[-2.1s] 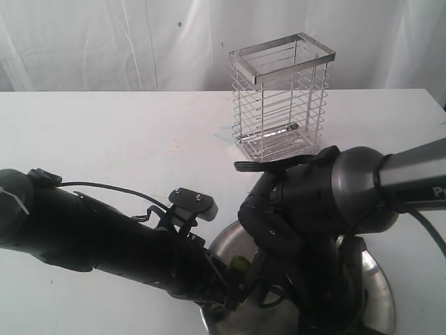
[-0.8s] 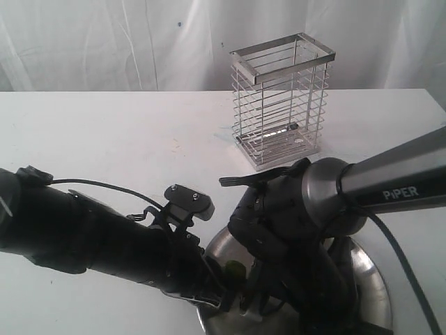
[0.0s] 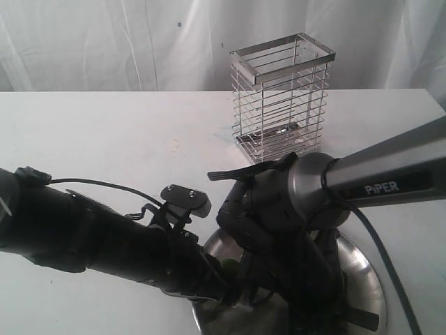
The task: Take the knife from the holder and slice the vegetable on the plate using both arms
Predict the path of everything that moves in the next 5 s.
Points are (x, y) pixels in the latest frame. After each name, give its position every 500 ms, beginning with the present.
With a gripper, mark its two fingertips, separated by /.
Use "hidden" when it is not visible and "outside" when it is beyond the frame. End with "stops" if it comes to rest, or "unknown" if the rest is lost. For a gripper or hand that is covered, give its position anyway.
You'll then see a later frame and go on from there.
black knife: (295, 299) (294, 295) (293, 294) (293, 294) (293, 293) (297, 290) (308, 299) (308, 298) (309, 297) (320, 299) (333, 302)
green cucumber with stem: (229, 274) (227, 276) (227, 276) (227, 276) (228, 276) (230, 277) (232, 282) (232, 282) (236, 283) (239, 285) (239, 285)
round steel plate: (289, 285) (289, 285) (289, 285) (289, 285) (289, 286) (293, 289) (293, 292) (293, 292) (298, 293) (302, 293) (302, 294)
robot's left gripper: (214, 278)/(236, 286) (209, 254)/(230, 265) (178, 256)/(199, 266) (198, 249)/(219, 259) (200, 253)/(220, 262) (210, 254)/(230, 264) (210, 238)/(231, 247) (201, 259)/(221, 269) (206, 272)/(226, 283) (202, 235)/(224, 248) (209, 241)/(235, 255)
robot's right gripper: (343, 334)/(345, 321) (343, 332)/(345, 319) (343, 332)/(345, 319) (344, 332)/(345, 319) (344, 332)/(346, 319) (347, 327)/(349, 313) (359, 334)/(360, 320) (360, 331)/(361, 317) (361, 330)/(362, 317) (363, 318)/(364, 304) (385, 330)/(385, 316)

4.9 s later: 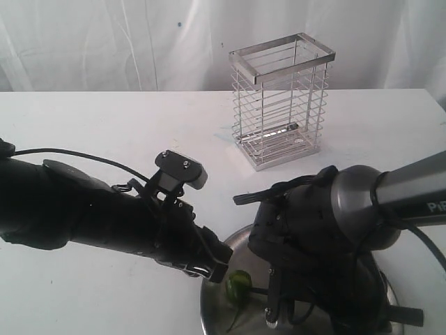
black knife: (333, 302) (332, 299) (332, 295) (332, 295) (332, 294) (331, 293) (330, 291) (328, 285) (328, 282) (326, 286) (323, 279)
green cucumber with stem: (239, 285) (240, 285) (240, 285) (242, 284) (244, 283) (236, 273) (221, 254) (225, 262) (222, 266) (229, 239) hidden
round steel plate: (302, 294) (302, 294) (302, 294) (303, 294) (305, 294) (298, 292) (284, 290) stops
robot's left gripper: (208, 241)/(234, 255) (216, 248)/(242, 262) (217, 261)/(243, 276) (218, 281)/(244, 294) (229, 283)/(255, 297) (229, 281)/(251, 293) (213, 254)/(235, 265) (212, 268)/(234, 281) (213, 264)/(235, 276) (219, 233)/(242, 245) (232, 222)/(255, 234)
robot's right gripper: (385, 332)/(385, 318) (387, 325)/(386, 312) (388, 319)/(387, 305) (388, 318)/(387, 305) (388, 318)/(387, 304) (387, 318)/(387, 304) (387, 317)/(386, 304) (385, 309)/(385, 295) (384, 312)/(385, 298) (382, 321)/(384, 307) (374, 325)/(375, 311)

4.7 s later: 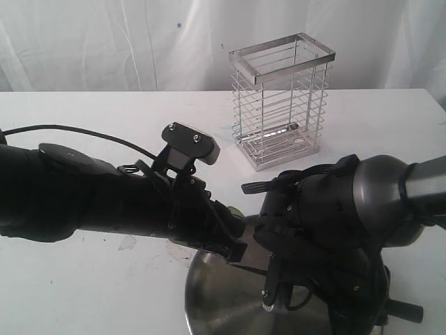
black knife: (325, 288) (321, 273) (311, 266) (286, 274) (283, 224) (305, 272) (264, 263) (265, 234) (270, 241) (268, 267) (258, 255)
green cucumber with stem: (233, 221) hidden hidden hidden hidden (215, 197) (220, 183) (214, 204) (216, 206) (233, 183) (239, 210)
robot's left gripper: (224, 216)/(248, 227) (211, 258)/(234, 271) (212, 210)/(236, 221) (231, 180)/(256, 190) (212, 239)/(235, 251) (201, 171)/(224, 177) (210, 163)/(233, 166) (206, 190)/(228, 195) (200, 200)/(222, 207) (222, 151)/(244, 158) (225, 201)/(245, 211)
robot's right gripper: (381, 323)/(383, 309) (333, 257)/(336, 245) (364, 314)/(368, 302) outside/(329, 333) (289, 272)/(298, 264) outside/(338, 329) outside/(278, 328) (246, 284)/(255, 278) (269, 303)/(277, 296) outside (237, 279)/(246, 273)

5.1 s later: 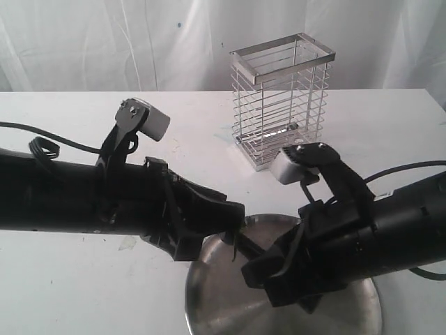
black knife: (259, 257) (256, 223) (277, 250) (282, 267) (286, 284) (294, 288) stops
green cucumber with stem: (234, 228) (236, 229) (228, 232) (234, 249) (239, 267) (244, 275) stops
cucumber slice: hidden (252, 235) (244, 230) (247, 229) (250, 228) stops
robot's left gripper: (224, 206)/(244, 218) (222, 211)/(241, 223) (215, 215)/(235, 227) (222, 268)/(240, 280) (226, 263)/(252, 280) (236, 241)/(262, 258) (248, 262)/(250, 264) (181, 228)/(183, 230) stops
robot's right gripper: (244, 274)/(252, 268) (260, 256)/(269, 252) (282, 281)/(291, 275) (299, 299)/(308, 294) (296, 318)/(316, 310) (287, 280)/(315, 269) (341, 225)/(341, 225) (441, 236)/(441, 236) outside outside (445, 267)/(445, 267)

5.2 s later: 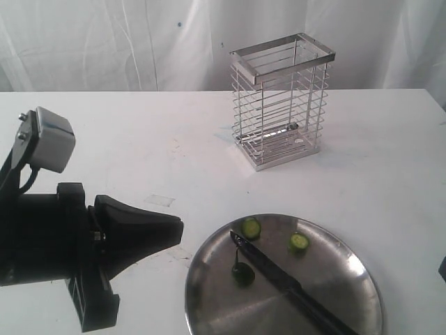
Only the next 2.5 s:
robot's left gripper: (180, 227)/(182, 229) (62, 222)/(64, 225) (17, 307)/(19, 309) stops

